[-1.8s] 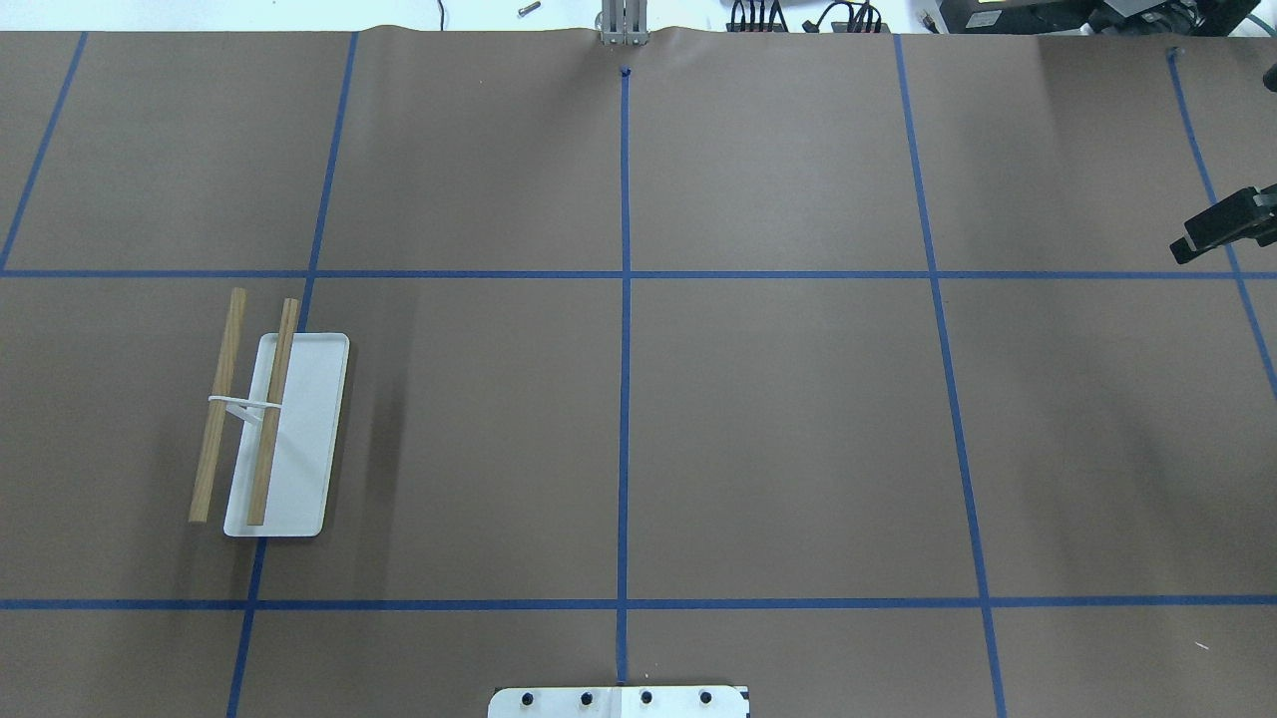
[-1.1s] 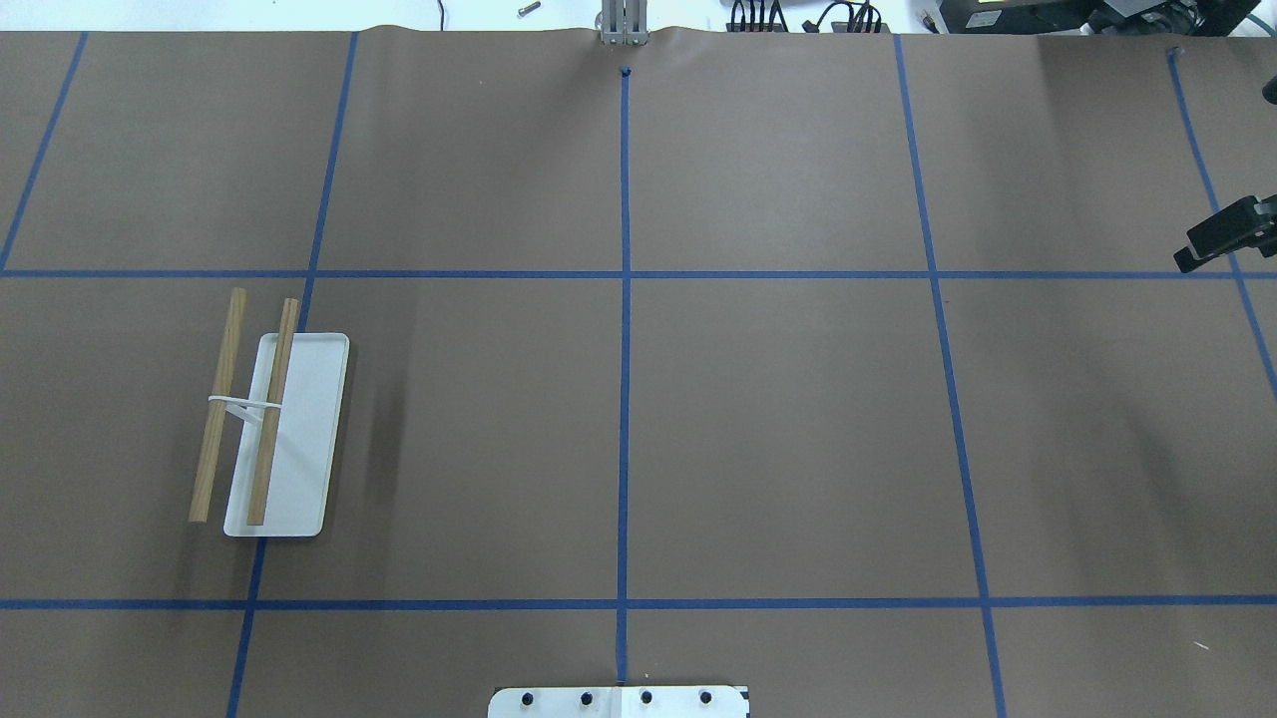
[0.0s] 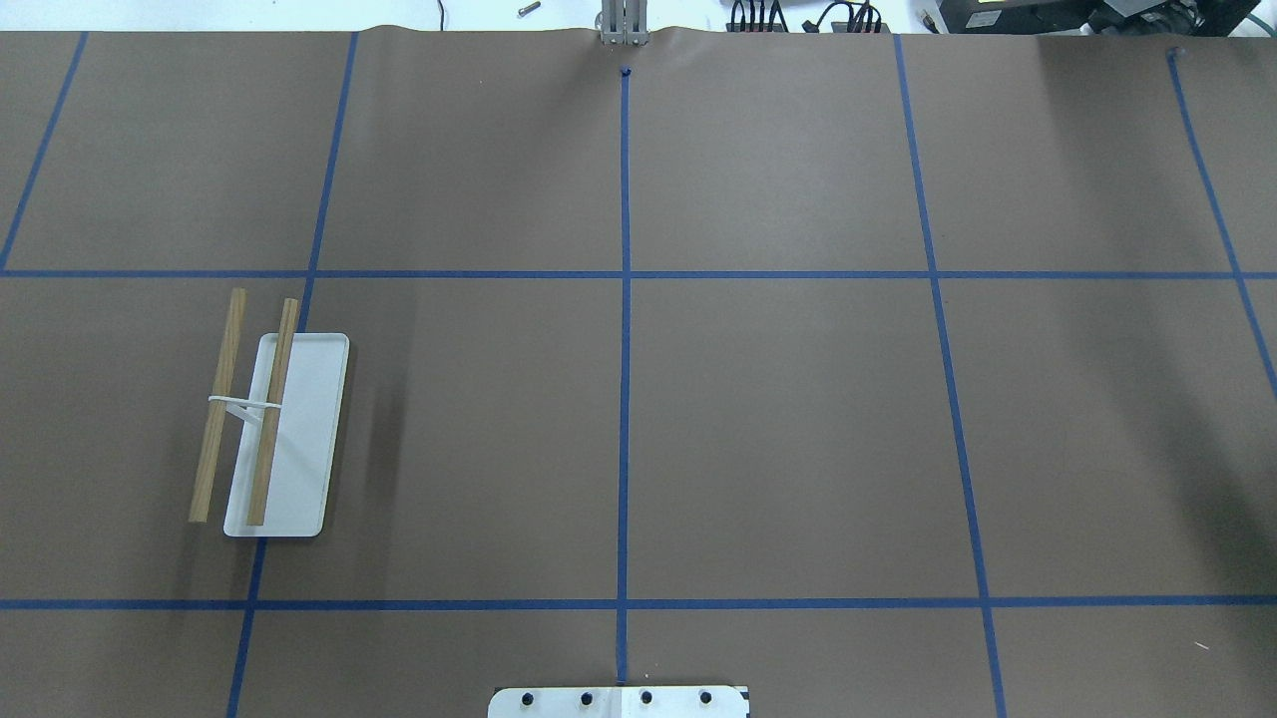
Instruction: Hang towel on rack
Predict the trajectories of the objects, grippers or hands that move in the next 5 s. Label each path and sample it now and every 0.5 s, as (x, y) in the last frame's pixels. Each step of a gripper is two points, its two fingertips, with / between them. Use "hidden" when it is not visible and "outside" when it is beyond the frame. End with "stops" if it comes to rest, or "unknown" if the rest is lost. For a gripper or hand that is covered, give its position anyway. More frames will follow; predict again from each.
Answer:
grey and blue towel: hidden hidden hidden hidden hidden hidden (1265, 427) (1194, 370) (1063, 332) (914, 308) (764, 283)
robot's left gripper: outside outside outside outside outside outside outside outside outside/(60, 154) (215, 165)/(272, 90) (384, 217)/(428, 125)
robot's right gripper: outside outside outside outside outside outside outside outside (1154, 212)/(1155, 212) (909, 199)/(911, 200) (761, 180)/(763, 180)

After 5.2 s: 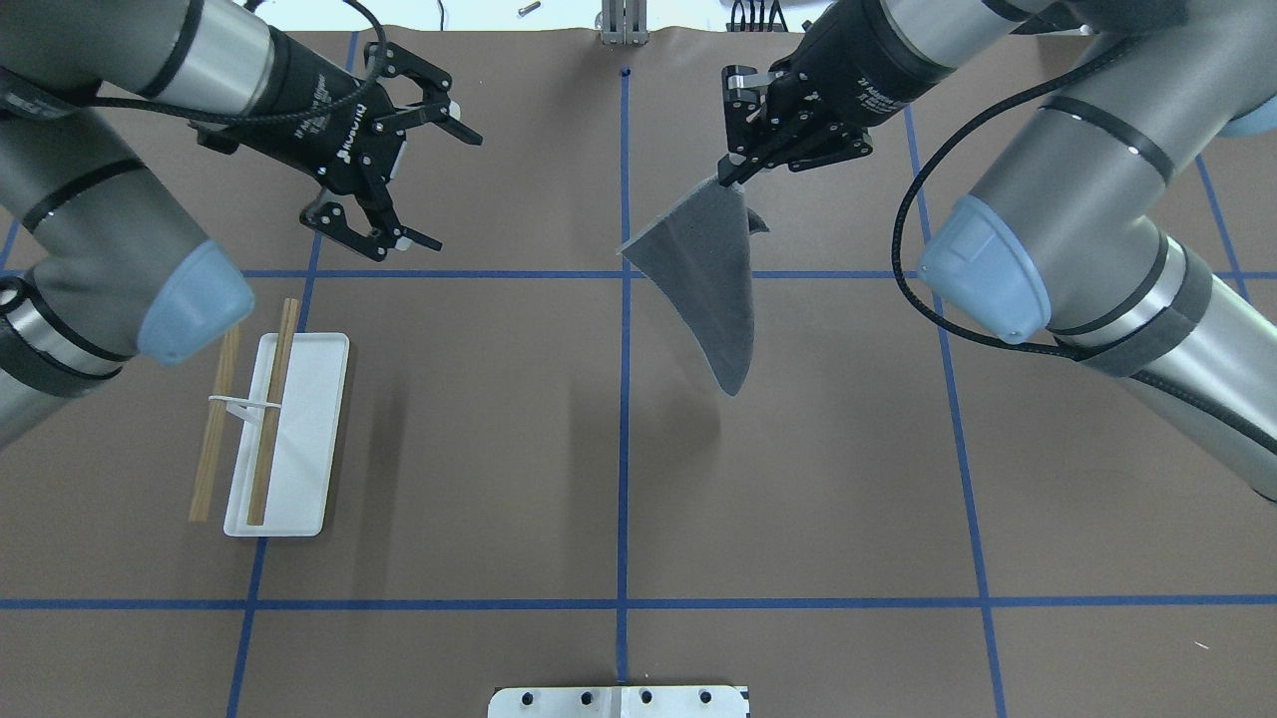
grey and blue towel: (704, 273) (650, 283) (608, 296) (594, 317) (587, 321) (586, 315) (592, 315) (584, 324) (548, 340) (464, 375) (356, 383)
robot's left gripper: (437, 242)/(475, 148) (498, 279)/(530, 185) (509, 279)/(539, 187) (516, 269)/(544, 177) (525, 277)/(553, 186) (539, 284)/(561, 214) (553, 255)/(554, 250) (554, 253)/(554, 252) (527, 268)/(527, 267) (426, 313)/(426, 312) (263, 330)/(263, 330)
robot's right gripper: (724, 178)/(725, 178) (641, 188)/(643, 188) (607, 202)/(608, 202) (587, 229)/(588, 228) (570, 232)/(571, 231) (562, 224)/(563, 224) (563, 223)/(566, 222) (551, 219)/(594, 208) (619, 230)/(701, 209) (726, 215)/(804, 201) (818, 194)/(893, 186)

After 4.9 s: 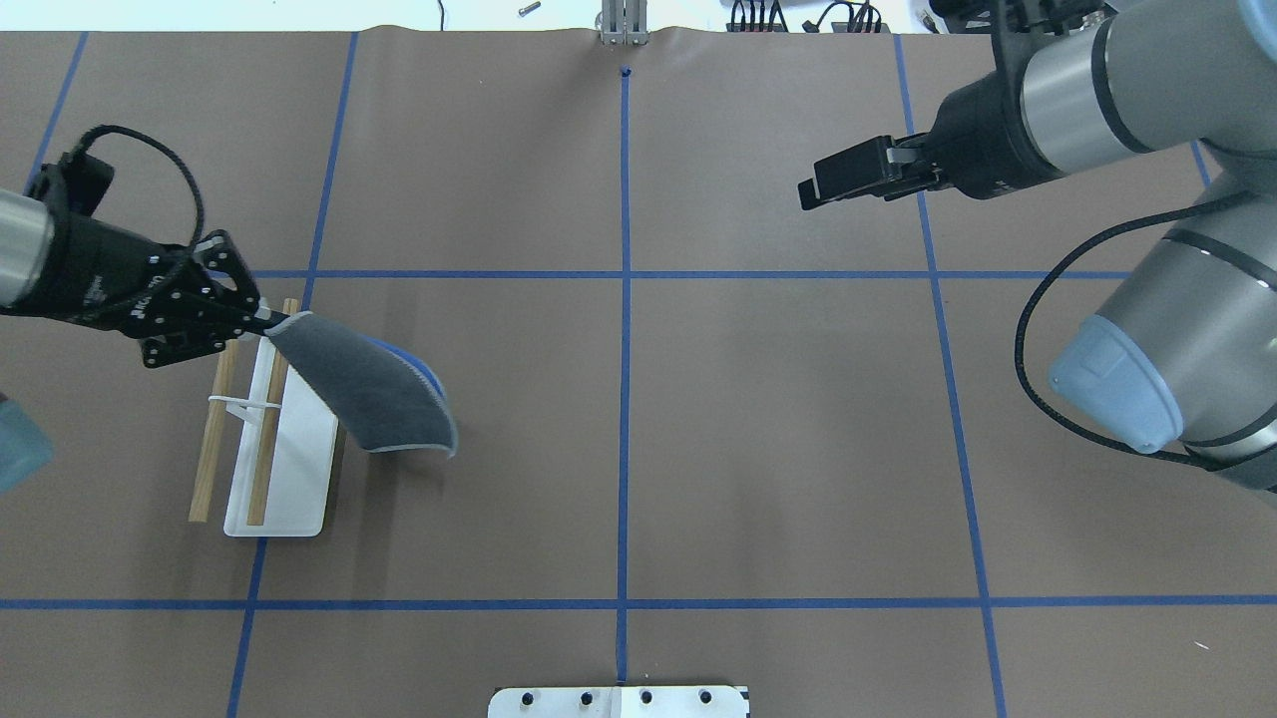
grey and blue towel: (375, 387) (262, 362) (223, 354) (205, 350) (232, 356) (260, 361) (277, 365) stops
robot's left gripper: (293, 329)/(293, 329) (145, 324)/(146, 323) (75, 308)/(75, 308) (53, 304)/(54, 304) (34, 327)/(53, 293) outside/(24, 268) outside outside outside outside outside
robot's right gripper: (803, 197)/(879, 189) (854, 187)/(929, 182) (883, 183)/(957, 180) (892, 179)/(967, 177) (900, 175)/(975, 173) (933, 168)/(1008, 168) (1083, 181)/(1157, 171) (1245, 215)/outside outside outside outside

